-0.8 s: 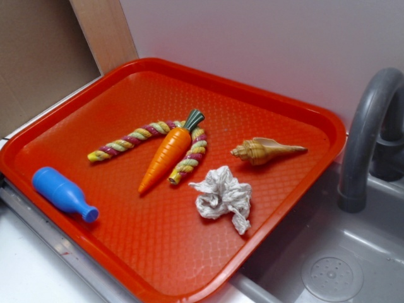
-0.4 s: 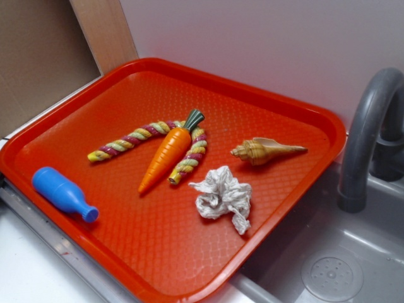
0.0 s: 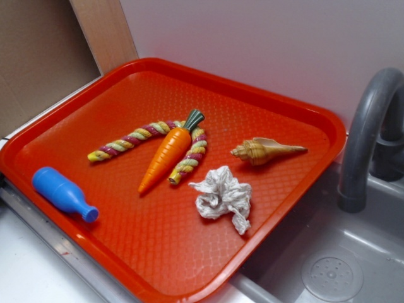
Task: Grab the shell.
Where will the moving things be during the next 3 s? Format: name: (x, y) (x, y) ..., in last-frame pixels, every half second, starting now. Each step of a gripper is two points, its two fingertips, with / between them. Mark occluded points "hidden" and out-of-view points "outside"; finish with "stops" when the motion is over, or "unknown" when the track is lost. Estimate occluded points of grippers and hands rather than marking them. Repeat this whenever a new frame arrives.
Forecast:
tan spiral seashell: (264, 151) (264, 151) (264, 151) (264, 151) (264, 151) (247, 146) (197, 113)
robot's right gripper: outside (84, 19)/(95, 37) (186, 75)/(204, 104) (234, 126)/(253, 159) (250, 144)/(269, 177) (255, 147)/(272, 172) (190, 108)/(213, 124)

